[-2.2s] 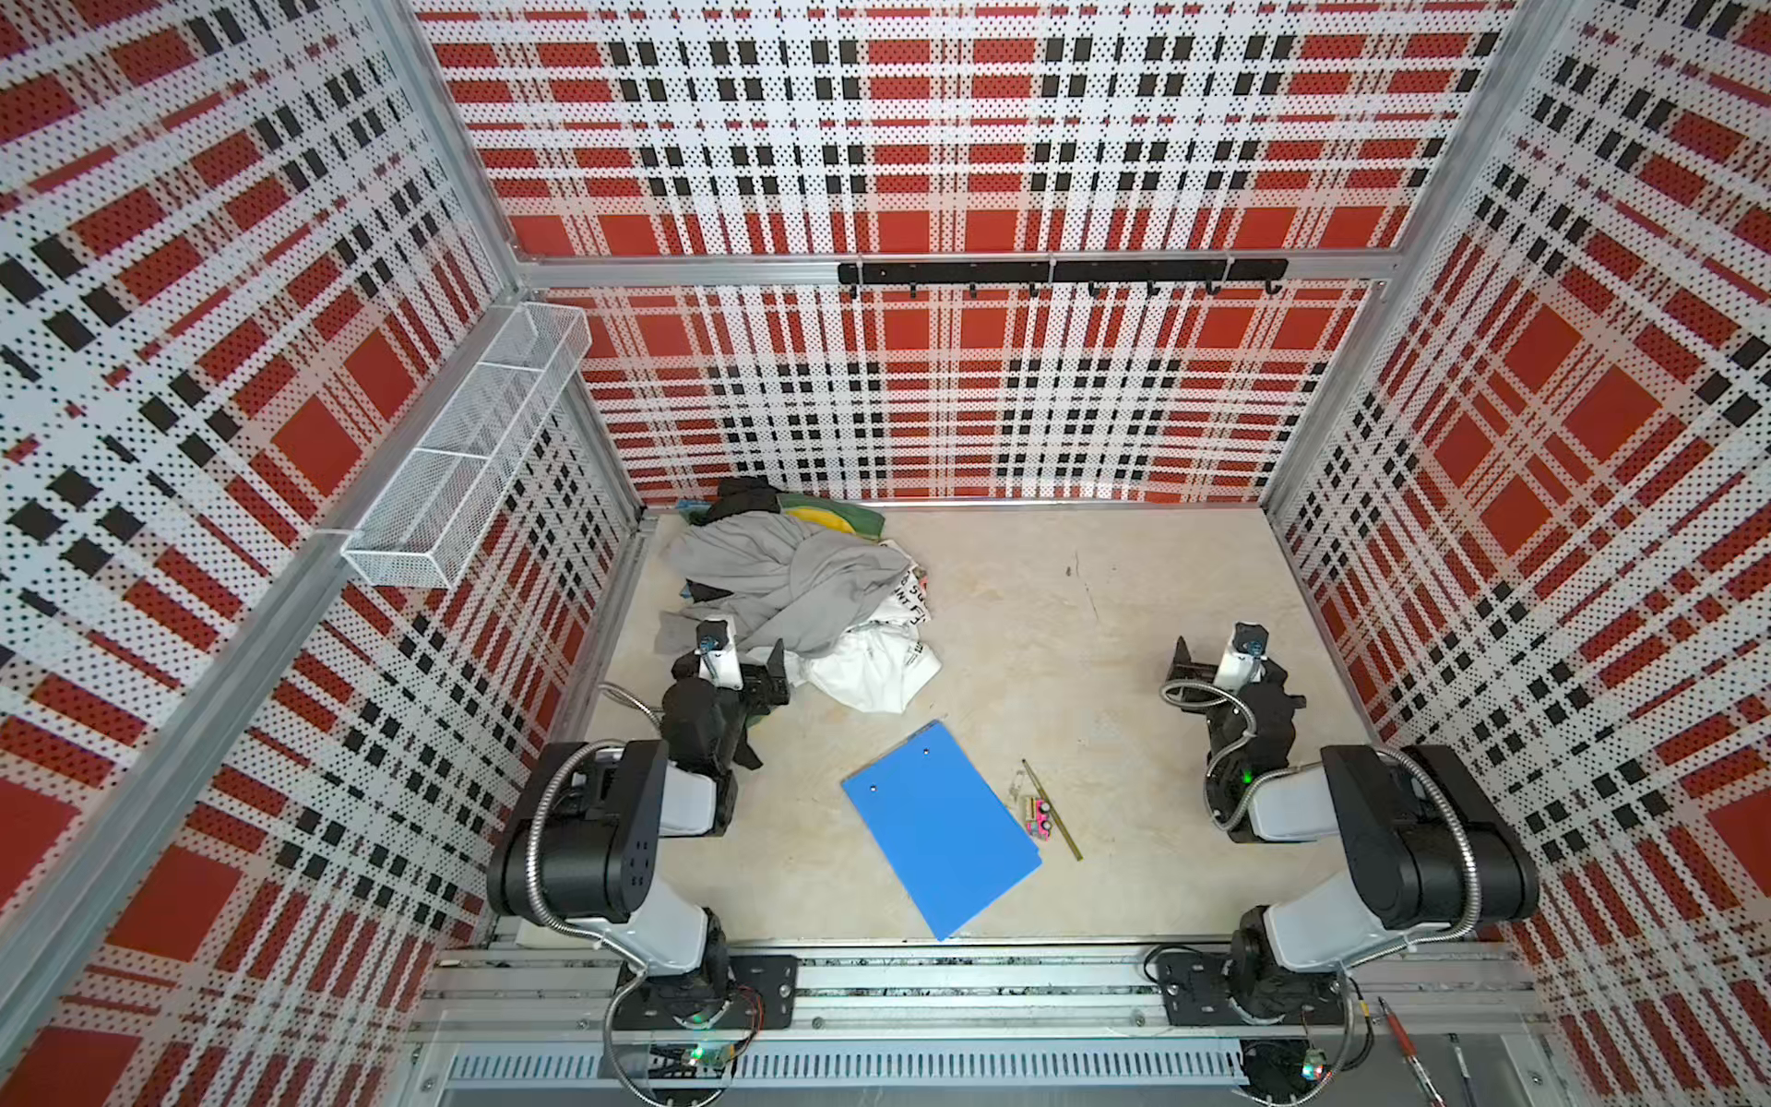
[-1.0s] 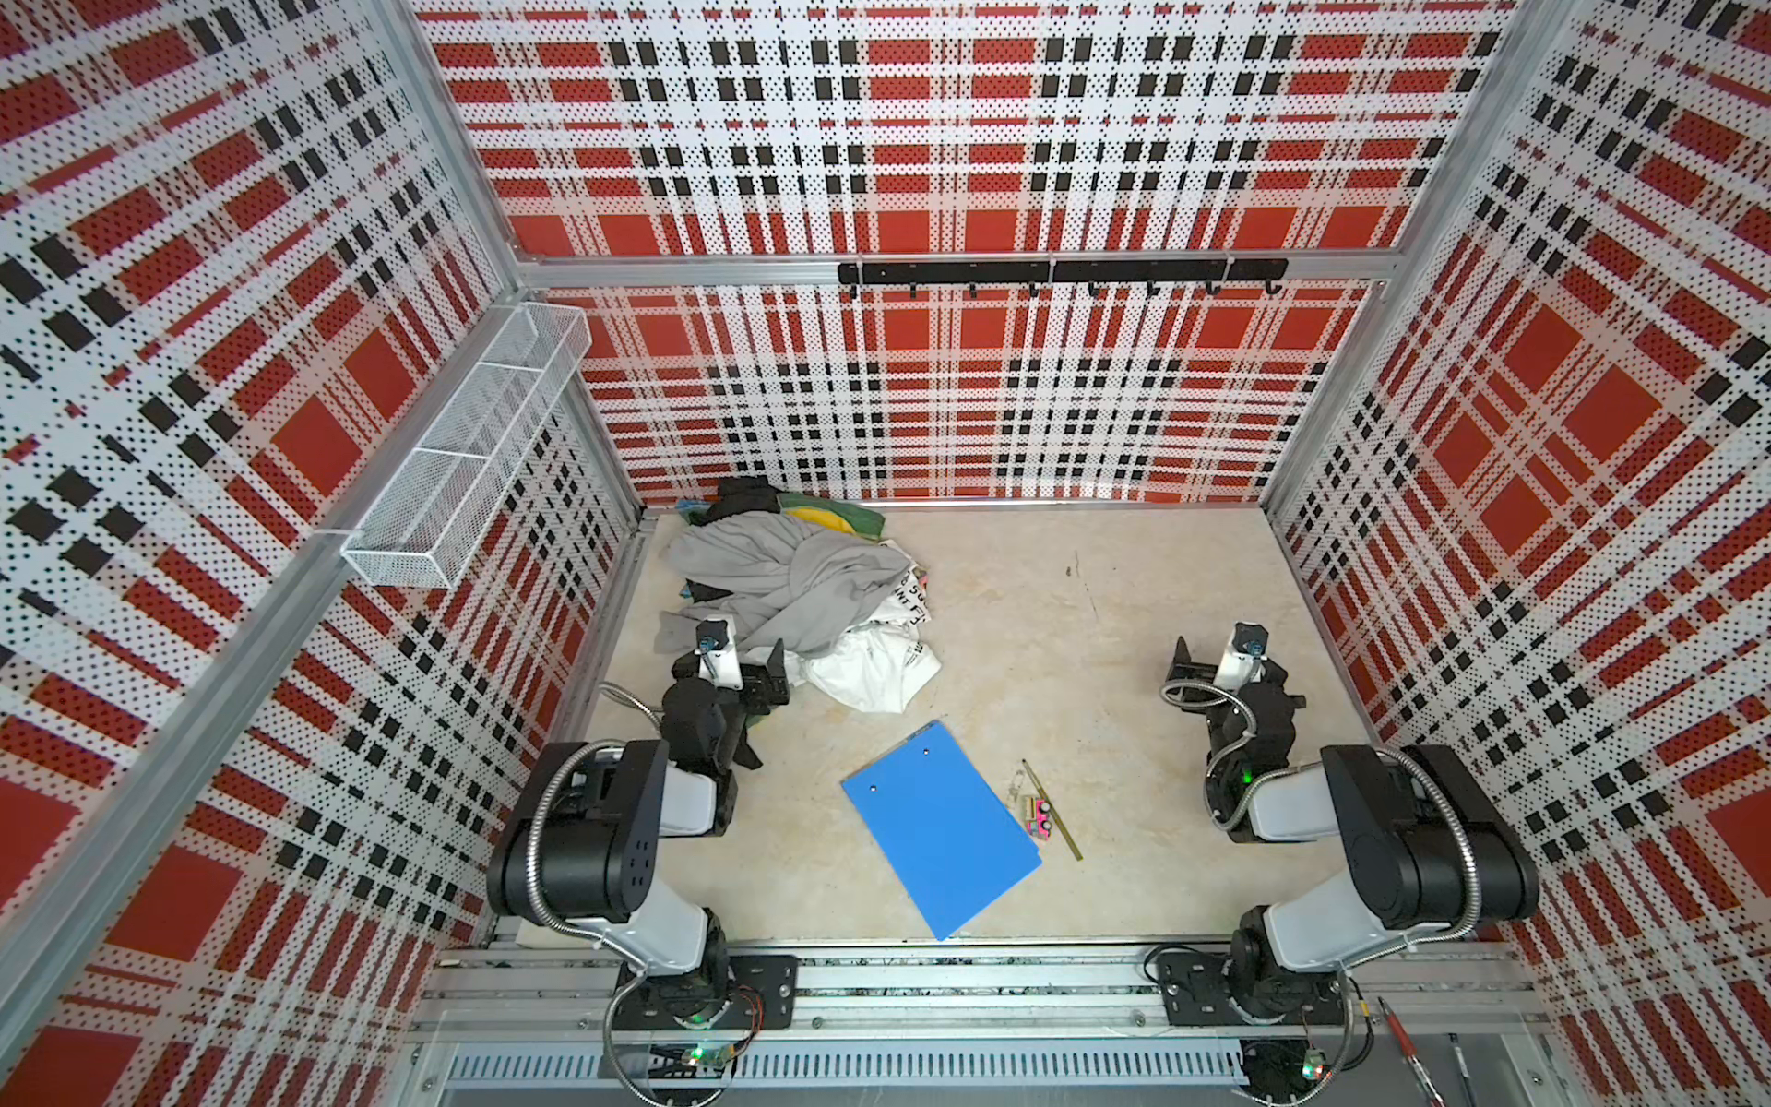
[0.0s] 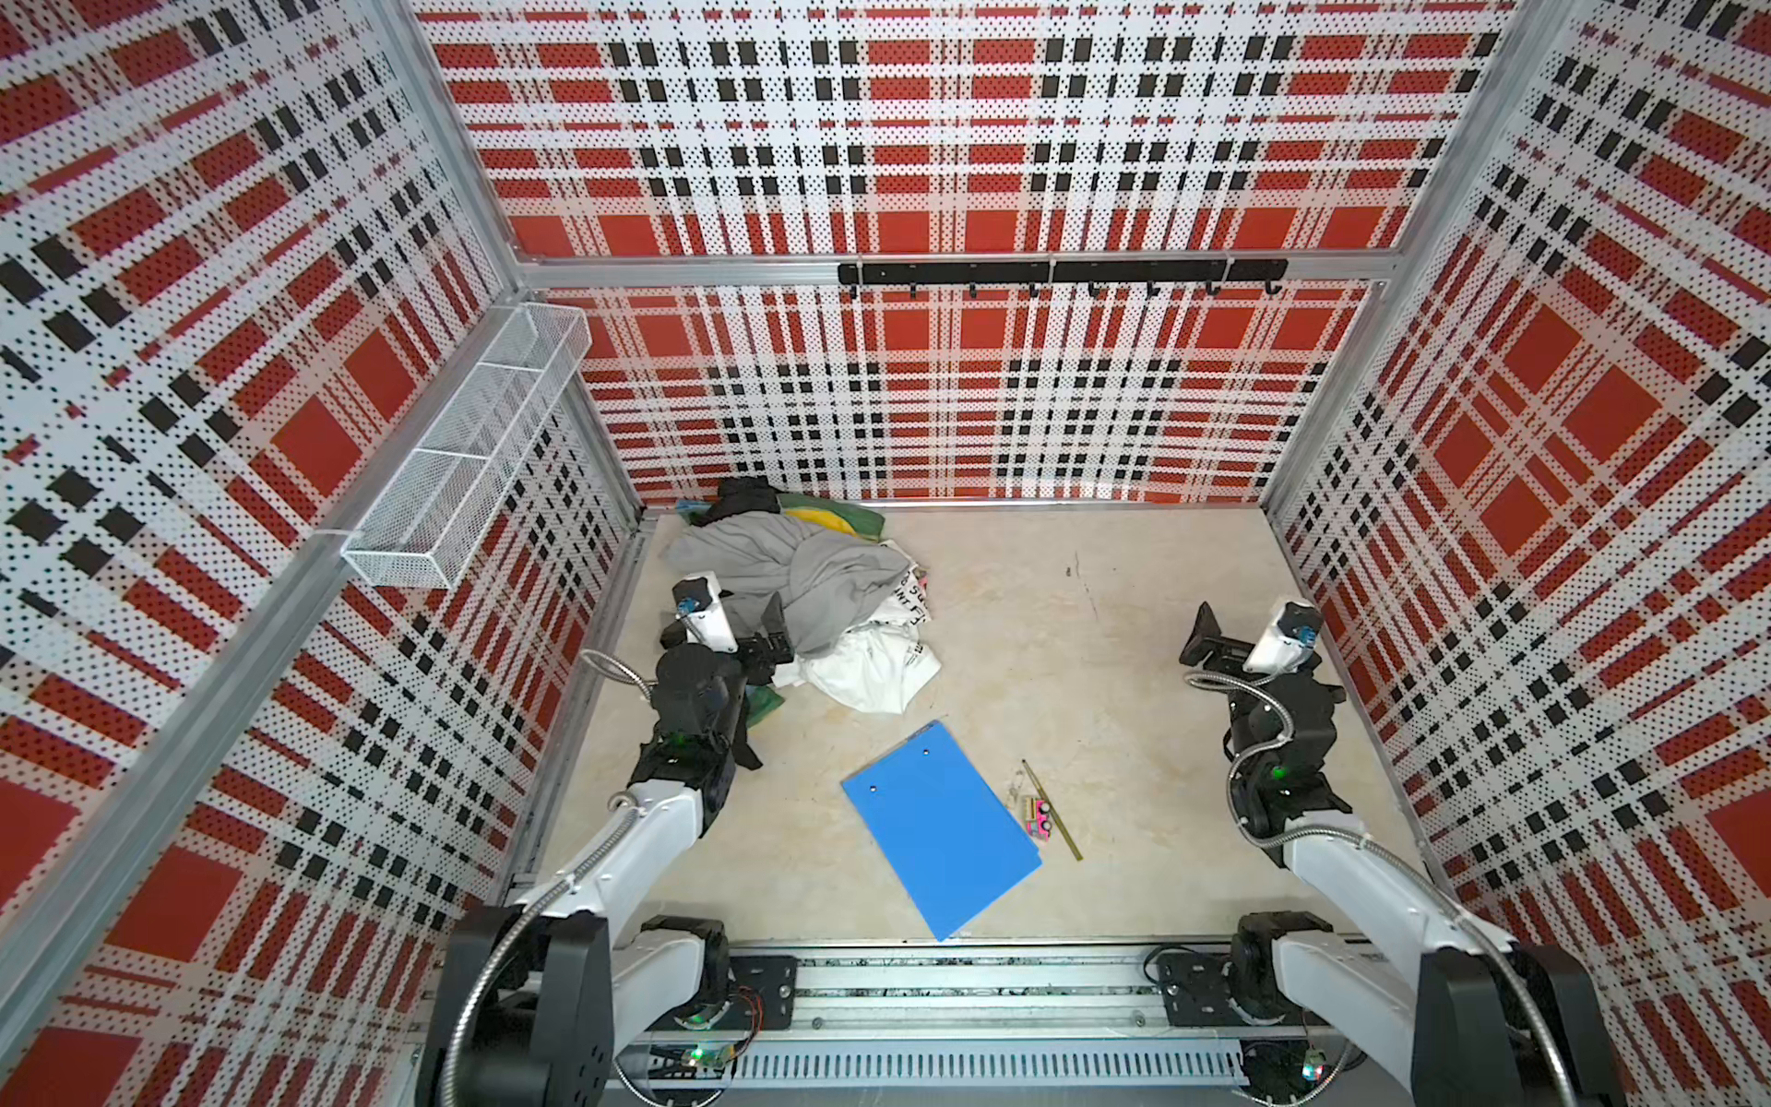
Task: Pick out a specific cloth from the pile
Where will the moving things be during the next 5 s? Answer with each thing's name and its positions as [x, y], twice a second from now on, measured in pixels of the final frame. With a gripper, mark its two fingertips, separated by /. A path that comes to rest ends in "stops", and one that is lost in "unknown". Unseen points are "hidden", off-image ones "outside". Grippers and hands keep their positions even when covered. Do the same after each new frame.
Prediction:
left gripper: [697, 592]/[778, 592] [740, 610]/[804, 605] [742, 684]/[780, 659] [725, 708]/[761, 678] [725, 714]/[759, 685] [727, 716]/[758, 691] [730, 715]/[752, 698] [733, 711]/[742, 703] [725, 678]/[733, 672] [725, 645]/[733, 645] [723, 608]/[732, 610]
right gripper: [1204, 601]/[1284, 603] [1099, 613]/[1174, 608] [1002, 650]/[1071, 639] stops

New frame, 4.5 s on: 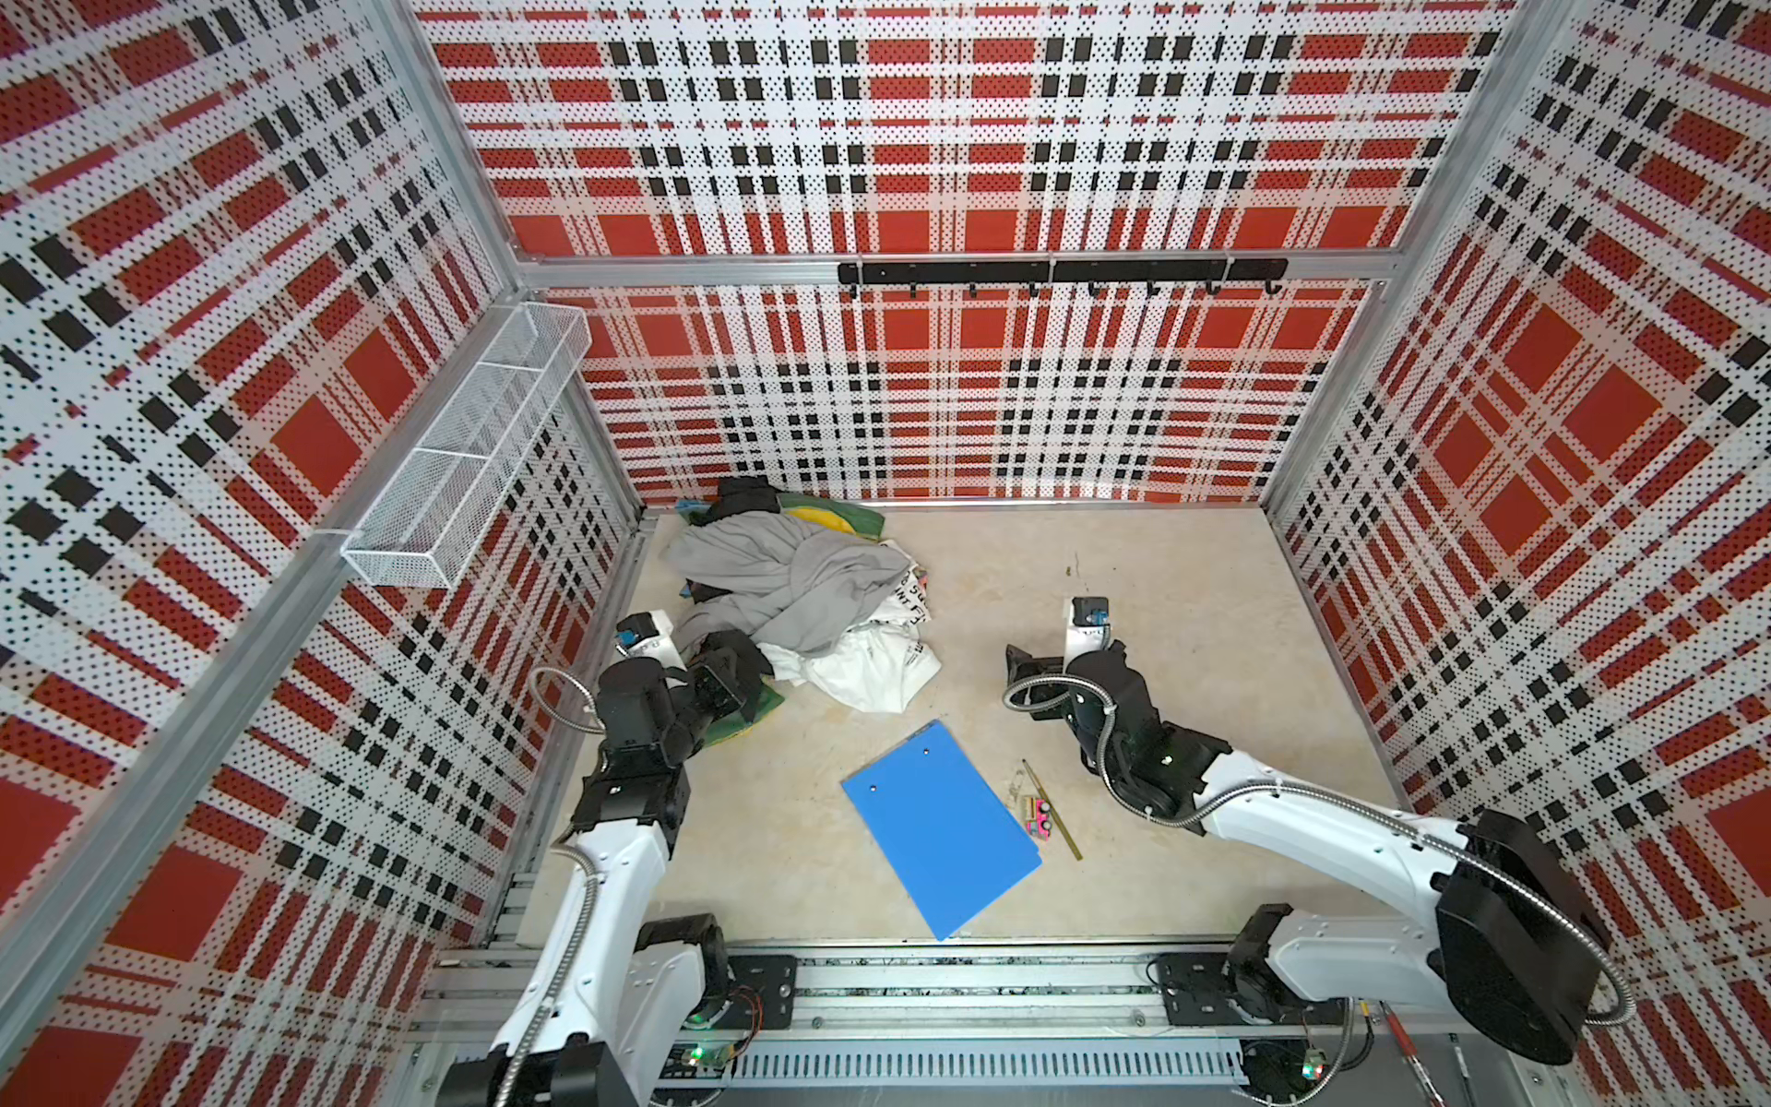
black shirt with red print: [728, 595] [728, 585] [728, 574] [724, 562] [718, 549] [711, 537] [703, 509] [692, 490] [675, 472] [650, 448] [627, 437]
left gripper: [725, 645]/[733, 645] [723, 609]/[732, 610] [719, 580]/[728, 583] [708, 548]/[717, 551] [691, 504]/[700, 507] [672, 459]/[681, 462] [647, 387]/[656, 390] [623, 338]/[631, 340] [565, 253]/[574, 254] [506, 169]/[517, 169] [447, 87]/[459, 87]

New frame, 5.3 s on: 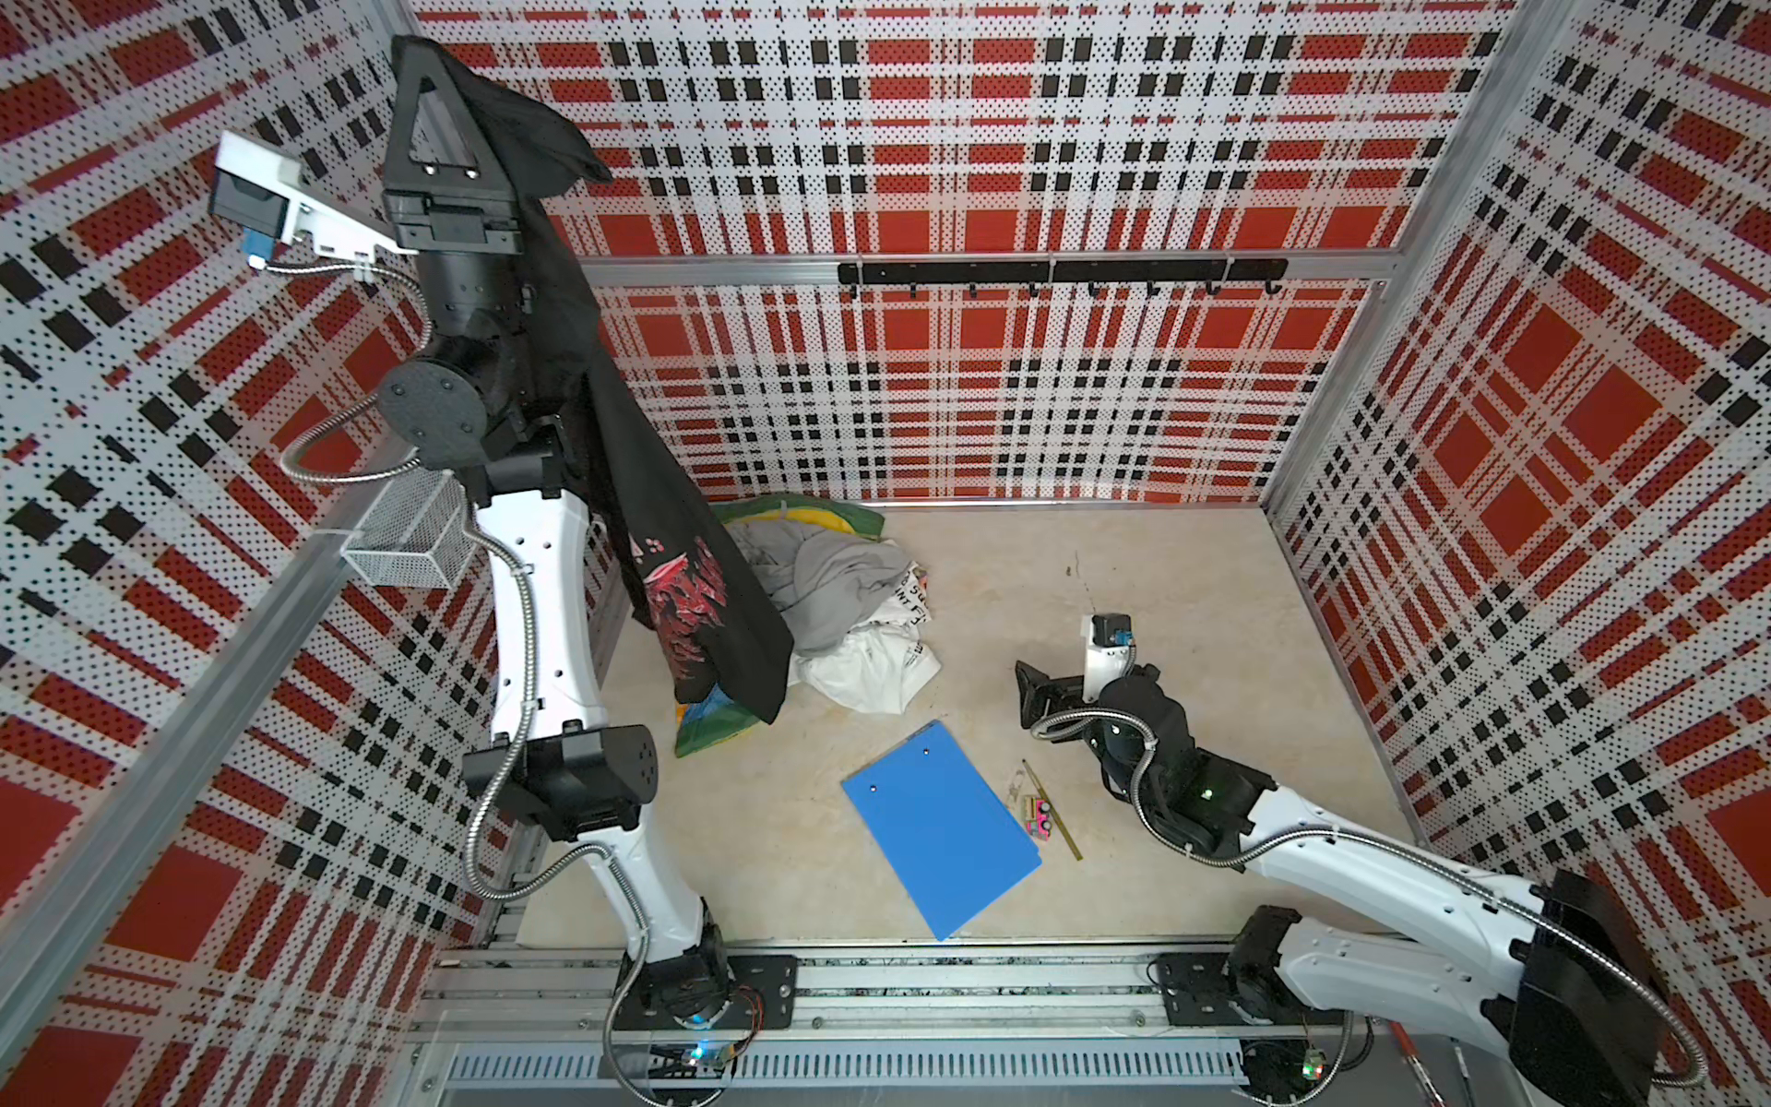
black shirt with red print: [614, 437] [704, 415] [793, 392] [902, 423] [955, 467] [962, 481] [961, 486] [960, 495] [960, 506] [964, 556] [991, 536]
left gripper: [412, 42]/[426, 42] [578, 49]/[592, 50] [744, 57]/[758, 59] [893, 87]/[904, 90] [970, 127]/[981, 130] [988, 143]/[999, 146] [995, 152]/[1006, 155] [990, 166]/[1001, 168] [966, 185]/[977, 188] [847, 389]/[858, 418] [790, 544]/[827, 561]
right gripper: [1015, 661]/[1090, 653] [1021, 663]/[1095, 656] [1026, 664]/[1100, 658] [1029, 666]/[1104, 659] [981, 618]/[1040, 592] [948, 594]/[1007, 566] [923, 579]/[986, 555] [927, 562]/[979, 543] [977, 542]/[991, 531] [995, 489]/[1005, 480] [1028, 418]/[1037, 409]

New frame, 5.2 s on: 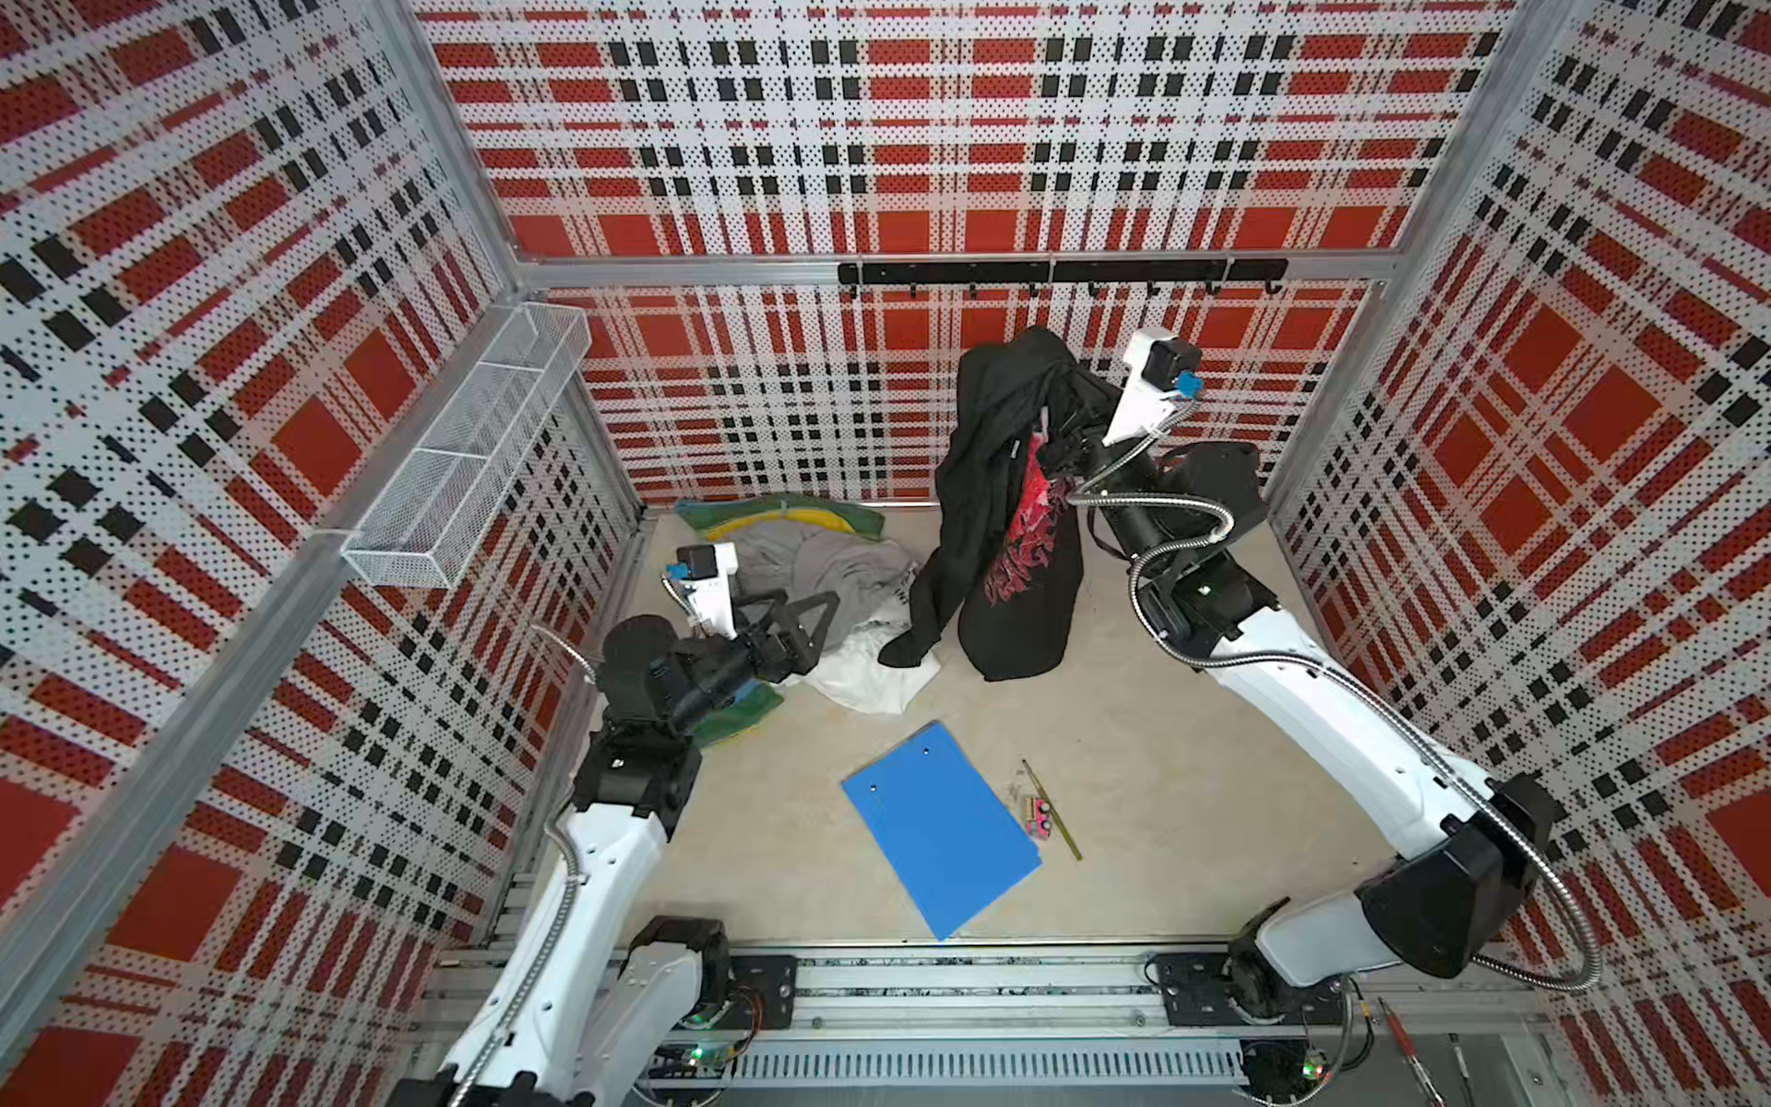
black shirt with red print: [1007, 509] [1157, 448] [1209, 462] [1076, 492] [1124, 534] [1099, 573] [1085, 630] [1083, 650] [1088, 653] [1121, 623] [1121, 623]
left gripper: [783, 592]/[838, 595] [778, 623]/[836, 642] [772, 628]/[830, 645] stops
right gripper: [1046, 385]/[1054, 376] [1195, 293]/[1207, 288] [1218, 285]/[1229, 280] [1146, 359]/[1157, 353] [1145, 396]/[1156, 390] [1142, 452]/[1153, 447] [1122, 558]/[1131, 552] [1096, 605]/[1103, 598] [1080, 621]/[1085, 613] [1110, 587]/[1115, 578] [1104, 584]/[1121, 567]

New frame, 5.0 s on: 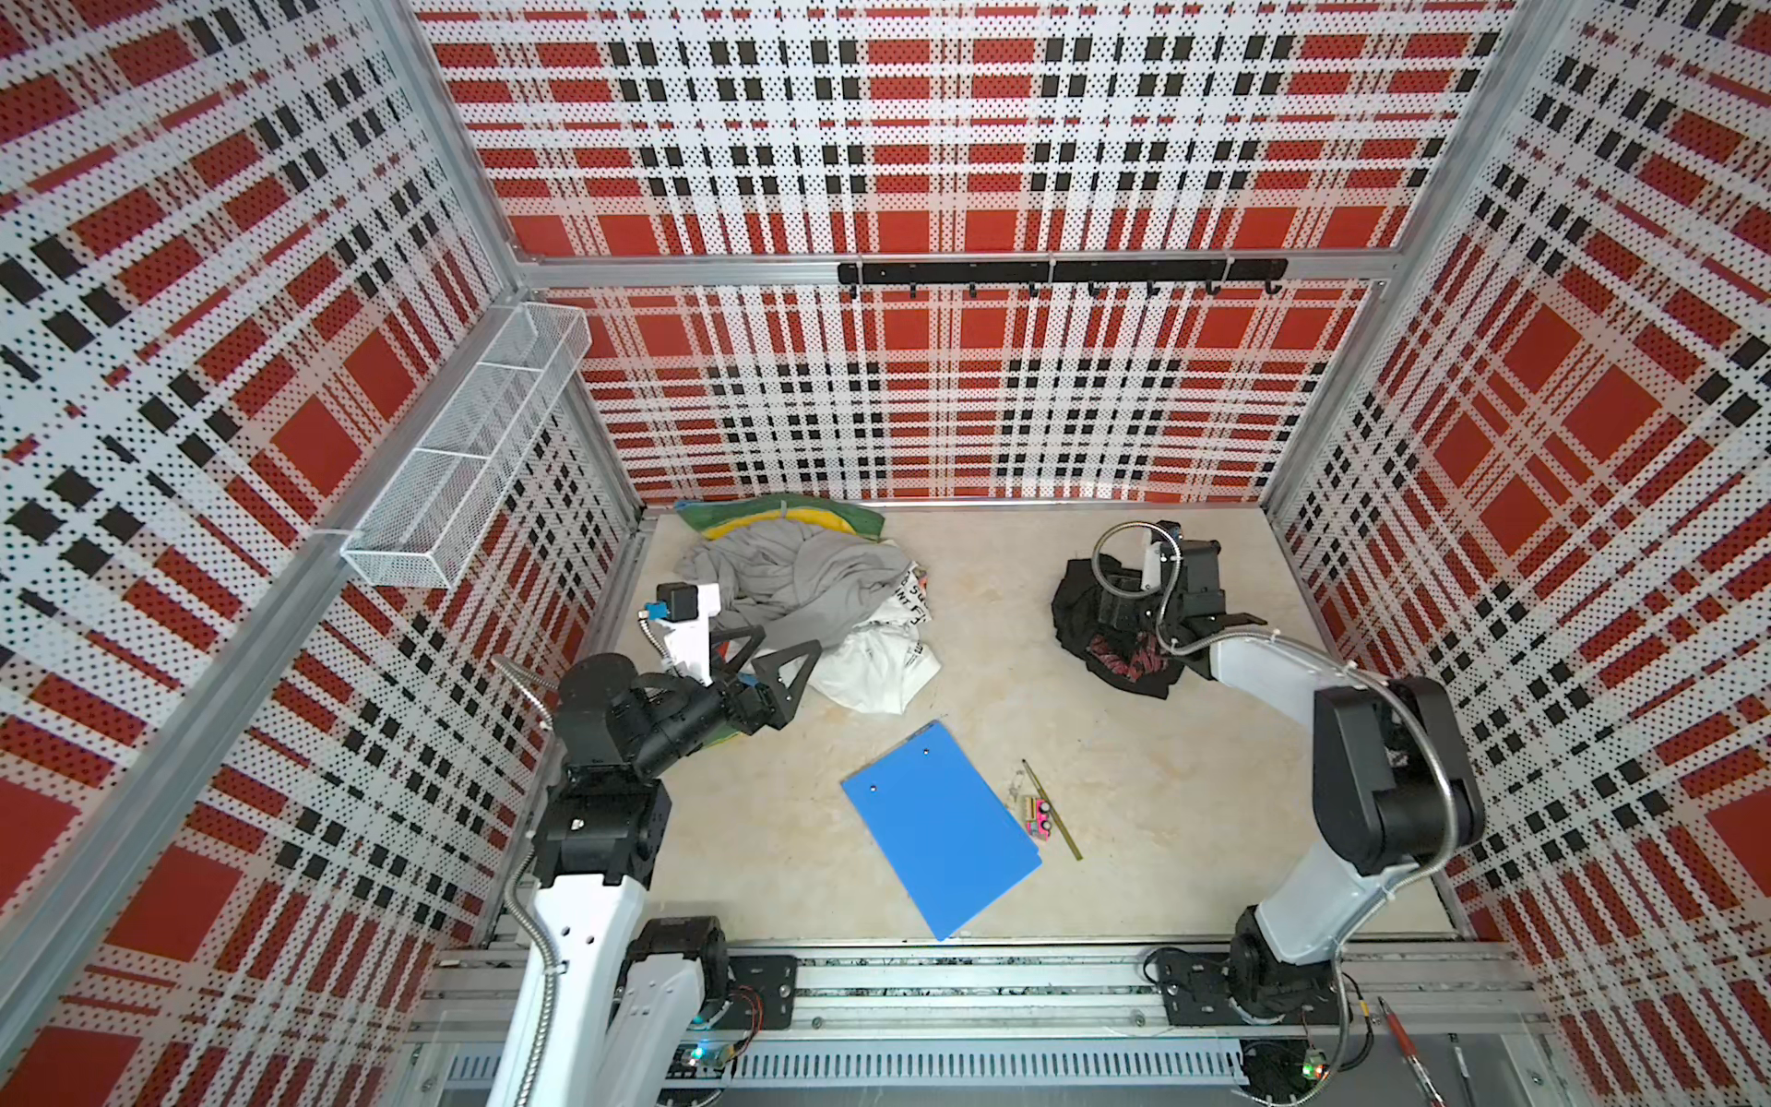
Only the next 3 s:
left gripper: [764, 628]/[822, 642] [767, 632]/[829, 639] [748, 639]/[812, 642] [695, 650]/[761, 656] [697, 645]/[772, 648] [689, 634]/[766, 634] [689, 634]/[766, 634]
right gripper: [1104, 584]/[1121, 567] [1146, 587]/[1197, 583] [1177, 608]/[1250, 610] [1193, 653]/[1270, 653] [1184, 653]/[1265, 653] [1195, 639]/[1276, 639] [1176, 648]/[1256, 650]

